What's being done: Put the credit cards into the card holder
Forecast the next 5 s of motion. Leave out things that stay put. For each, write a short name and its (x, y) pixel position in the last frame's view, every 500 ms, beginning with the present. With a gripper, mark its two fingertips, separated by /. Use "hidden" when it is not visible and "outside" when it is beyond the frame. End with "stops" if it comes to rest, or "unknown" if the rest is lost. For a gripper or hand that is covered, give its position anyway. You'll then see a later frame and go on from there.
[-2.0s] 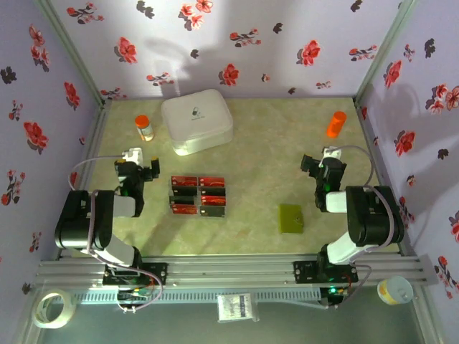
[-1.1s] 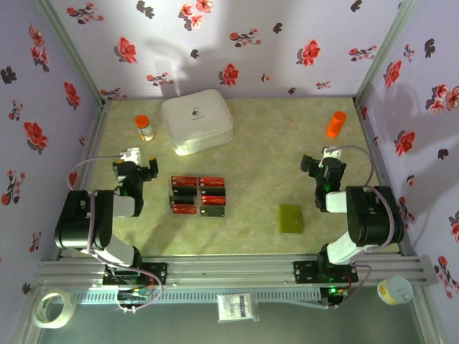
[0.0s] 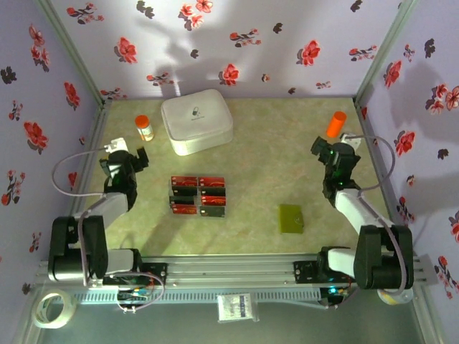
clear rack of red and black cards: (198, 196) (198, 196) (198, 196) (200, 195) (204, 190) (218, 179) (244, 163) (260, 157) stops
robot's left gripper: (111, 157)/(137, 149) (115, 181)/(137, 163) (119, 207)/(141, 190) (127, 208)/(149, 194) (137, 207)/(161, 195) (155, 193)/(178, 184) (185, 172)/(208, 166) (203, 161)/(226, 156) (193, 160)/(217, 156) (191, 182)/(215, 178) (194, 181)/(218, 176)
robot's right gripper: (324, 140)/(347, 152) (274, 155)/(296, 158) (229, 218)/(248, 205) (219, 223)/(237, 207) (223, 215)/(242, 200) (241, 198)/(261, 187) (266, 181)/(288, 176) (276, 178)/(298, 177) (275, 183)/(299, 185) (297, 213)/(308, 221) (300, 227)/(308, 234)

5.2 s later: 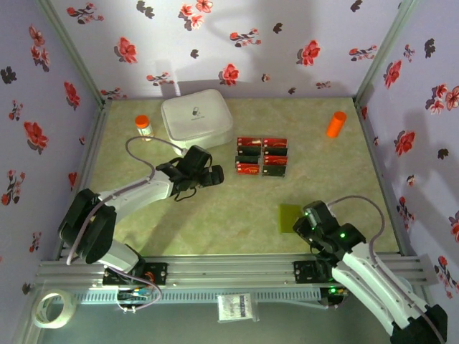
olive green card holder: (291, 219) (287, 216) (269, 205) (236, 180) (220, 164) (217, 162) (214, 162) (214, 168) (214, 172) (214, 176) (213, 172)
robot's left gripper: (194, 180)/(218, 175) (195, 180)/(219, 175) (188, 177)/(211, 169) (198, 179)/(212, 165) (203, 166)/(212, 151) (208, 157)/(210, 149) (209, 153)/(209, 152) (208, 160)/(209, 159) (209, 163)/(210, 162) (210, 166)/(211, 165) (209, 161)/(210, 160)
robot's right gripper: (298, 227)/(305, 233) (298, 228)/(298, 228) (280, 212)/(281, 213) (240, 174)/(240, 175) (228, 164)/(228, 164) (226, 166)/(226, 166) (228, 168)/(228, 168) (239, 166)/(248, 170) (214, 172)/(227, 172) (220, 177)/(221, 177) (257, 192)/(259, 192)

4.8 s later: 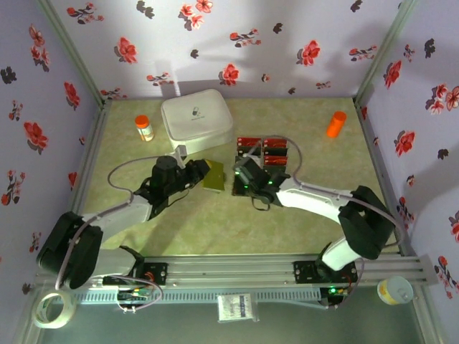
olive green card holder: (213, 176) (214, 165) (218, 155) (221, 151) (223, 148) (224, 147) (225, 147) (226, 147) (226, 148) (226, 147) (230, 158)
robot's left gripper: (209, 166)/(210, 164) (209, 155)/(210, 154) (213, 145)/(213, 144) (216, 141)/(216, 140) (219, 138)/(219, 137) stops
robot's right gripper: (239, 183)/(239, 183) (243, 174)/(260, 179) (229, 151)/(240, 157) (235, 153)/(241, 157) (235, 150)/(238, 156) (237, 147)/(238, 152) (241, 148)/(242, 153) (241, 149)/(241, 153) (240, 148)/(240, 153) (239, 149)/(239, 151) (239, 148)/(239, 149)

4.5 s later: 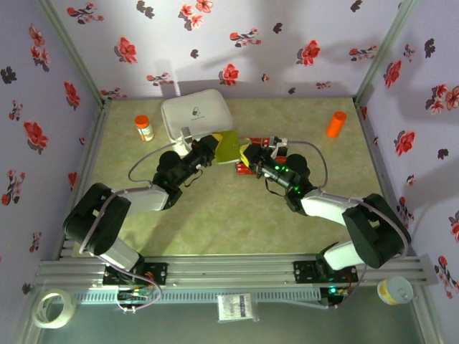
olive green card holder: (226, 147) (230, 158) (235, 168) (239, 181) (242, 187) (241, 199) (246, 200) (251, 202) (255, 204) (254, 203) (248, 203)
robot's left gripper: (223, 138)/(223, 137) (222, 137)/(222, 135) (206, 160)/(208, 146) (214, 149)/(234, 144) (202, 175)/(227, 176) (195, 186)/(220, 191) (195, 187)/(220, 192) (197, 185)/(222, 189) (206, 182)/(231, 185) (232, 175)/(257, 181) (219, 180)/(243, 190)
robot's right gripper: (239, 149)/(239, 151) (239, 148)/(239, 149) (244, 163)/(244, 164) (247, 179)/(247, 179) (250, 184)/(250, 184) (253, 192)/(254, 192) (258, 195)/(258, 195) (268, 205)/(268, 205) stops

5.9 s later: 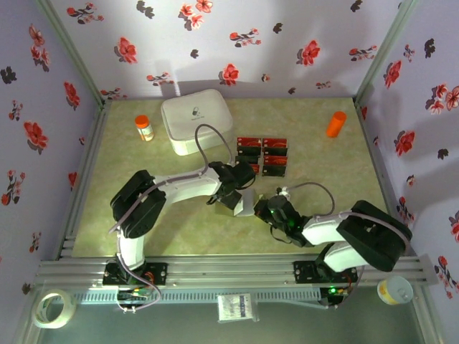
olive green card holder: (239, 203) (236, 203) (235, 203) (234, 203) (230, 202) (226, 202) (224, 202) stops
robot's left gripper: (207, 186)/(229, 199) (208, 185)/(230, 198) (207, 188)/(228, 201) (207, 189)/(228, 201) (197, 190)/(221, 198) (193, 196)/(217, 203) (193, 195)/(217, 202) (192, 193)/(217, 199) (179, 185)/(205, 185) (183, 187)/(208, 187) (182, 196)/(206, 197)
robot's right gripper: (256, 205)/(257, 205) (255, 199)/(259, 202) (253, 200)/(253, 201) (246, 200)/(246, 201) (246, 202)/(246, 202) (245, 202)/(245, 202) (243, 192)/(244, 192) (234, 196)/(234, 196) (220, 197)/(220, 197) (217, 198)/(217, 198) (222, 200)/(224, 200)

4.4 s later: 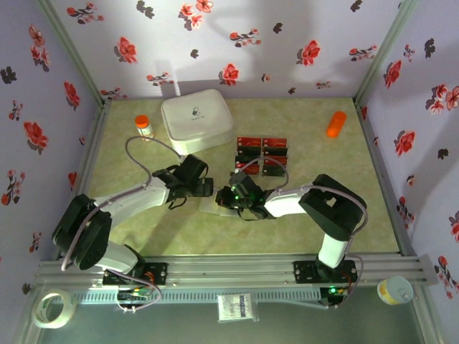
robot's left gripper: (182, 186)/(207, 186) (183, 195)/(207, 196) (180, 196)/(204, 197) (178, 196)/(203, 197) (183, 189)/(208, 189) (185, 199)/(209, 195) (182, 200)/(206, 200) (187, 194)/(212, 197) (193, 194)/(217, 198) (193, 193)/(217, 198) (187, 196)/(212, 200)
robot's right gripper: (217, 198)/(217, 198) (220, 198)/(222, 199) (229, 204)/(229, 205) (220, 197)/(220, 198) (215, 204)/(216, 204) (214, 206)/(214, 206) (229, 198)/(229, 198) (246, 203)/(246, 203) (248, 200)/(248, 200) (232, 202)/(232, 202) (234, 205)/(234, 205)

